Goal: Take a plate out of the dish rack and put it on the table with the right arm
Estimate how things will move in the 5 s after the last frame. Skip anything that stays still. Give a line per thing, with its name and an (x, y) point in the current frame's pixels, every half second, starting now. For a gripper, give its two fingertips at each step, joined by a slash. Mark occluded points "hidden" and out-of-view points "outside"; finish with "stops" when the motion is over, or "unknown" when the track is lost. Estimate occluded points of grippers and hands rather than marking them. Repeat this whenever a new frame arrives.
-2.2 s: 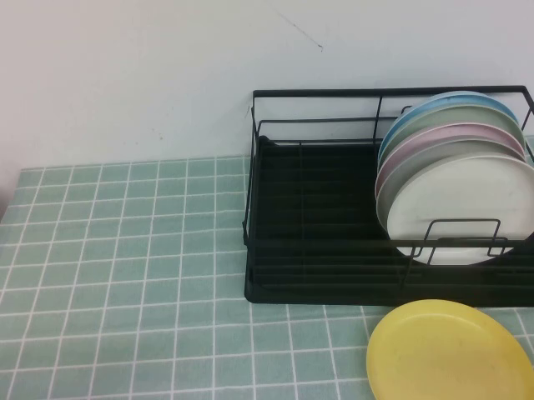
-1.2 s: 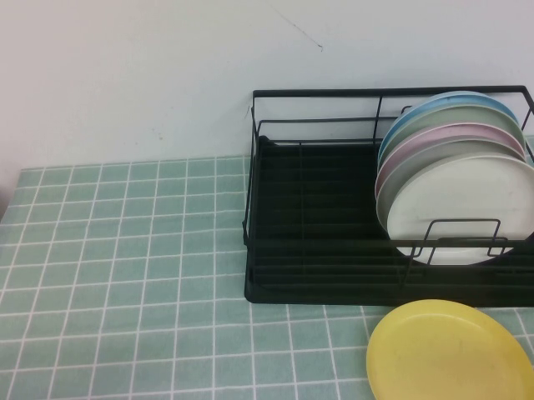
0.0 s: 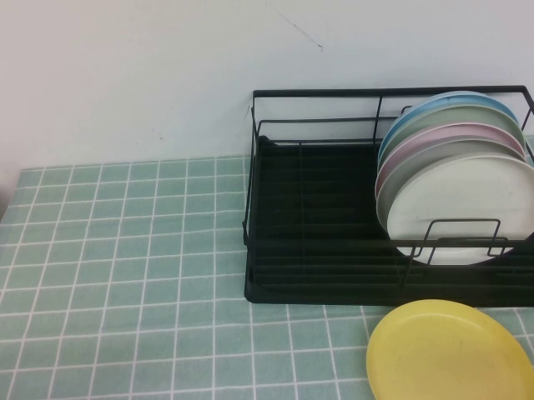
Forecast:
white plate: (465, 209) (465, 209) (465, 209) (465, 209) (465, 209) (465, 209) (465, 209) (465, 209) (488, 195) (512, 180) (501, 225)
right gripper: outside outside outside outside outside (516, 185)/(528, 165) (513, 180)/(519, 161) (511, 175)/(516, 162) outside outside outside

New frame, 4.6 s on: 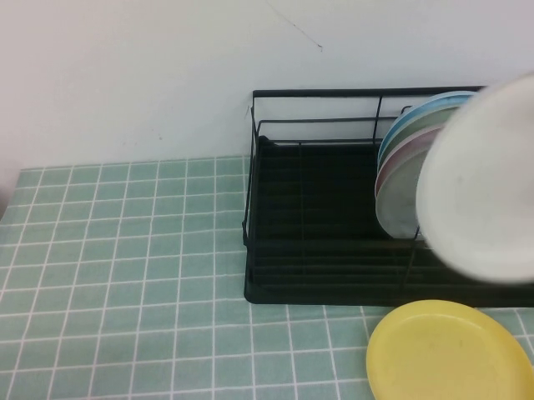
white plate: (516, 177) (497, 237) (478, 296) (462, 344) (460, 348) (459, 351) (457, 355) (454, 358) (451, 361) stops

